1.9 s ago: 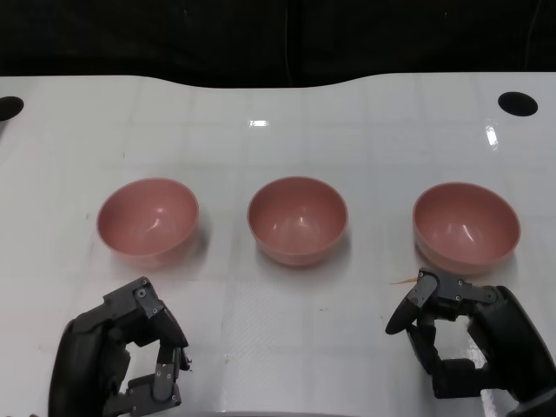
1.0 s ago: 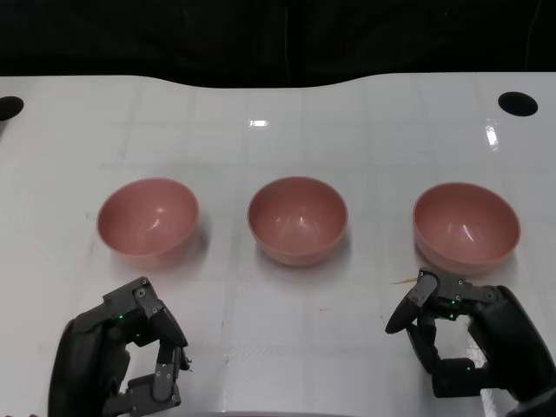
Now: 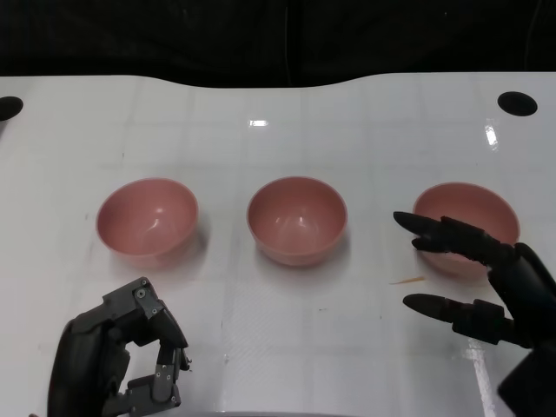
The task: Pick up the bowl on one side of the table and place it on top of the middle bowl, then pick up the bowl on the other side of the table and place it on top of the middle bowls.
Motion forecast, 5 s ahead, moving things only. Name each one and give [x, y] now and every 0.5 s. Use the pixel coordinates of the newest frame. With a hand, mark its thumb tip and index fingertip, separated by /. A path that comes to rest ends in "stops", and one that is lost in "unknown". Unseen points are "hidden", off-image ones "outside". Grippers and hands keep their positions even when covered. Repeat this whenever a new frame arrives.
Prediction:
pink bowl: [467, 228] [467, 228] [467, 228] [467, 228] [470, 222] [443, 168] [354, 149] [308, 171] [306, 196] [303, 217] [300, 213]
left robot hand: [169, 325]/[187, 346] [168, 325]/[186, 347] [171, 328]/[189, 350] [184, 330]/[190, 351] [190, 329]/[193, 349] [188, 328]/[195, 348] [181, 325]/[196, 347] [183, 326]/[200, 347] [189, 326]/[207, 349] [192, 328]/[210, 351] [193, 327]/[211, 344]
right robot hand: [403, 301]/[394, 215] [434, 299]/[419, 198] [437, 288]/[421, 197] [448, 289]/[431, 214] [448, 272]/[437, 235] [423, 226]/[420, 201] [351, 214]/[344, 186] [311, 233]/[302, 204] [311, 251]/[299, 222] [308, 262]/[288, 224] [302, 257]/[269, 196]

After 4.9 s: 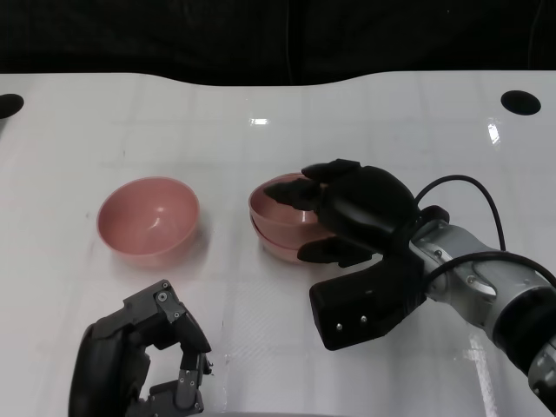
pink bowl: [148, 222] [148, 222] [148, 222] [148, 222] [148, 222] [148, 222] [146, 222] [133, 229] [129, 191] [133, 145] [186, 128]
left robot hand: [192, 328]/[210, 351] [197, 322]/[213, 315] [202, 316]/[217, 278] [192, 306]/[199, 226] [178, 287]/[178, 185] [171, 284]/[163, 207] [167, 283]/[161, 224] [166, 278]/[169, 239] [169, 238]/[176, 203] [174, 200]/[181, 165] [219, 187]/[221, 151]
right robot hand: [297, 254]/[263, 190] [324, 273]/[292, 219] [350, 292]/[321, 247] [390, 313]/[364, 305] [416, 321]/[395, 337] [420, 314]/[399, 329] [418, 314]/[396, 328] [415, 313]/[393, 328] stops

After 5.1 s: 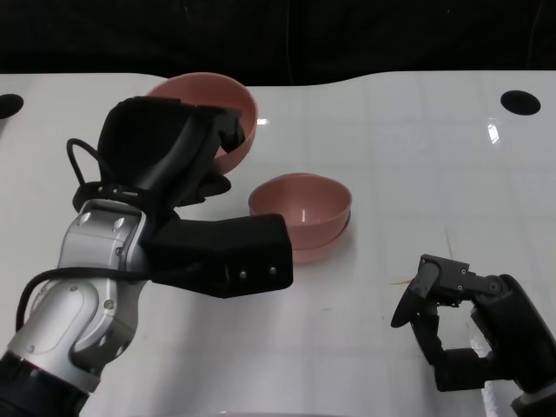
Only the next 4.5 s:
pink bowl: [199, 126] [257, 140] [288, 165] [297, 199] [296, 207] stops
left robot hand: [230, 185]/[231, 149] [281, 199]/[288, 164] [310, 218]/[316, 184] [303, 231]/[327, 195] [309, 232]/[327, 164] [286, 246]/[298, 177] [253, 265]/[263, 203] [217, 288]/[230, 251] [184, 308]/[204, 304] [172, 311]/[192, 314]
right robot hand: [414, 312]/[392, 326] [414, 308]/[392, 321] [426, 290]/[402, 297] [430, 283]/[407, 287] [431, 281]/[407, 286] [428, 286]/[405, 291] [425, 291]/[402, 297] [423, 297]/[400, 304] [419, 306]/[395, 313] [413, 312]/[388, 318]

